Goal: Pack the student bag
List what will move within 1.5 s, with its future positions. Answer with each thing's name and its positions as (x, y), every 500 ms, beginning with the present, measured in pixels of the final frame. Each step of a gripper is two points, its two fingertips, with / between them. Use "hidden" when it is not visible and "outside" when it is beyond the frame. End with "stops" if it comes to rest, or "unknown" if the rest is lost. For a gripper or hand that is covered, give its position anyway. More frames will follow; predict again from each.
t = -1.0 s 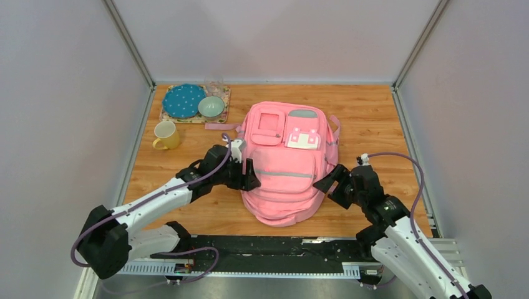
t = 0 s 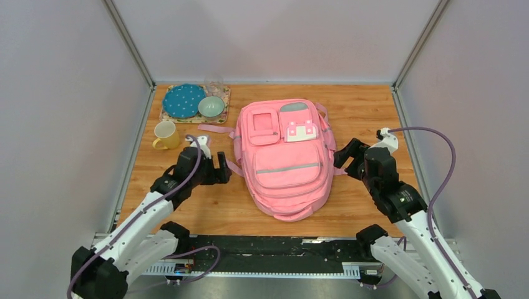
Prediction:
robot's left gripper: (209, 173)/(231, 172) (189, 180)/(211, 175) (188, 165)/(210, 160) (189, 163)/(211, 160)
robot's right gripper: (335, 153)/(355, 162) (337, 150)/(361, 158) (340, 135)/(364, 143) (342, 137)/(366, 144)

